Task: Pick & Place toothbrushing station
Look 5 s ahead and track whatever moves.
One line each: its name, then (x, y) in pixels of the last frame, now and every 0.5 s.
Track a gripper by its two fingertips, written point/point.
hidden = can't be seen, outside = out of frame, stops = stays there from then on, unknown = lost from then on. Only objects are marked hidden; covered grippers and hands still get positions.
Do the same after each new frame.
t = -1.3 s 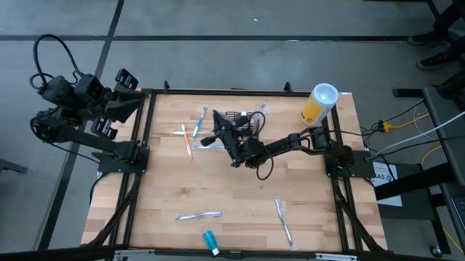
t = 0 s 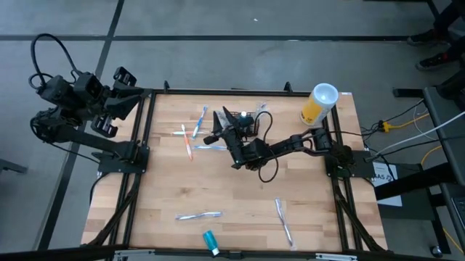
wrapped gray toothbrush: (285, 223) (285, 223) (285, 223) (285, 223) (285, 223) (285, 223) (285, 223) (285, 223) (285, 223) (276, 194) (262, 137)
robot's left gripper: (144, 91)/(142, 97) (139, 92)/(136, 98) (139, 91)/(136, 98) (142, 94)/(139, 100) (146, 99)/(143, 105) (151, 102)/(148, 108) (151, 105)/(148, 111) (148, 108)/(145, 114) (146, 107)/(143, 113) (147, 105)/(144, 111) (163, 103)/(162, 108)
robot's right gripper: (223, 106)/(214, 110) (230, 109)/(221, 113) (231, 110)/(223, 113) (217, 105)/(209, 110) (228, 119)/(226, 113) (254, 166)/(255, 159) (273, 195)/(277, 192) (279, 198)/(285, 196) (277, 199)/(282, 197) (270, 193)/(270, 193) (269, 117)/(269, 117)

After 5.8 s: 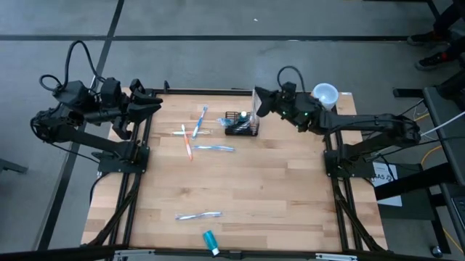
wrapped gray toothbrush: (254, 107) (254, 100) (254, 103) (254, 107) (254, 109) (253, 110) (253, 108) (254, 108) (253, 109) (248, 117) (246, 121)
robot's left gripper: (164, 102)/(163, 106) (166, 103)/(164, 108) (165, 106)/(164, 110) (164, 105)/(163, 110) (164, 104)/(162, 109) (162, 104)/(161, 109) (159, 103)/(157, 108) (157, 102)/(155, 107) (156, 102)/(154, 107) (156, 103)/(154, 108) (150, 101)/(148, 106)
robot's right gripper: (255, 87)/(255, 87) (258, 77)/(258, 77) (255, 82)/(255, 82) (255, 94)/(255, 94) (260, 94)/(260, 94) (261, 89)/(262, 89) (260, 89)/(260, 89) (261, 90)/(261, 90) (261, 88)/(261, 88) (254, 98)/(254, 98) (254, 106)/(254, 106)

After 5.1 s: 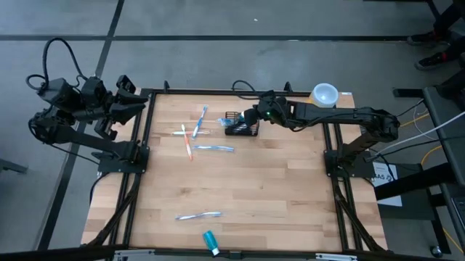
teal mouthwash bottle: (211, 242) (211, 242) (211, 242) (211, 242) (211, 242) (211, 242) (211, 242) (211, 242) (212, 242) (212, 239) (216, 231)
robot's left gripper: (149, 100)/(147, 106) (149, 101)/(147, 107) (154, 106)/(152, 111) (175, 142)/(176, 145) (200, 182)/(200, 187) (214, 208)/(214, 216) (211, 232)/(206, 241) (214, 232)/(207, 239) (212, 239)/(205, 247) (217, 233)/(210, 241) (215, 227)/(212, 235)
robot's right gripper: (254, 106)/(254, 106) (253, 100)/(260, 99) (252, 82)/(258, 80) (257, 112)/(260, 108) (265, 144)/(267, 139) (275, 169)/(275, 162) (280, 174)/(280, 167) stops

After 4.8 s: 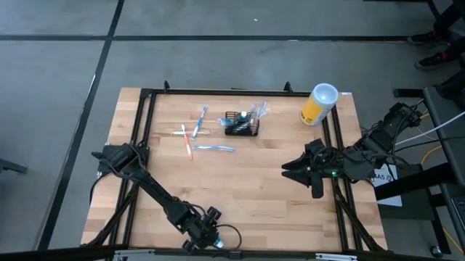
teal mouthwash bottle: (213, 238) (220, 222) (225, 199) (229, 192) (229, 194) (230, 196) (230, 196) (231, 179) (231, 155) (232, 134) (235, 129)
robot's left gripper: (215, 230)/(209, 239) (218, 218)/(218, 224) (226, 186)/(227, 191) (227, 186)/(230, 196) (237, 186)/(238, 198) (240, 185)/(240, 197) (240, 187)/(240, 198) (241, 187)/(242, 191) (258, 149)/(260, 152) (231, 120)/(234, 122) (240, 106)/(244, 107)

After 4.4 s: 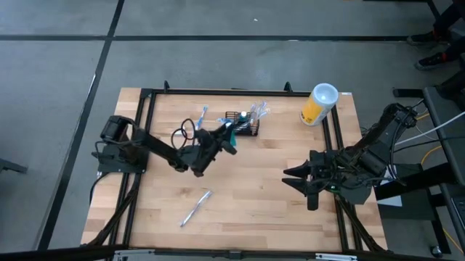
teal mouthwash bottle: (232, 135) (234, 130) (237, 125) (239, 120) (239, 122) (239, 124) stops
robot's left gripper: (230, 123)/(233, 124) (242, 108)/(245, 108) (239, 103)/(243, 104) (239, 103)/(243, 103) (239, 102)/(247, 104) (243, 101)/(248, 104) (212, 124)/(217, 128) (226, 171)/(227, 176) (235, 153)/(236, 160) (232, 148)/(232, 155) (235, 152)/(235, 157)

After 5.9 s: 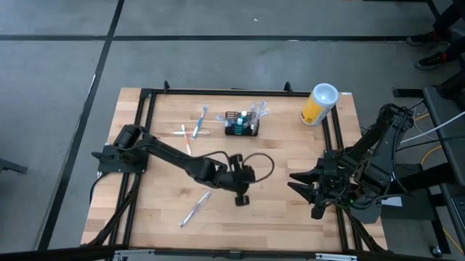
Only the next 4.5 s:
wrapped blue and white toothbrush: hidden (226, 126) (231, 112) (232, 110) (232, 112) (233, 110) (230, 113) (228, 120) stops
robot's left gripper: (254, 180)/(254, 180) (234, 122)/(234, 122) (234, 101)/(234, 101) (238, 91)/(238, 91) (236, 101)/(236, 101) (236, 98)/(236, 98) (231, 103)/(231, 103) (229, 116)/(229, 116) (227, 120)/(232, 124) (206, 96)/(215, 101)

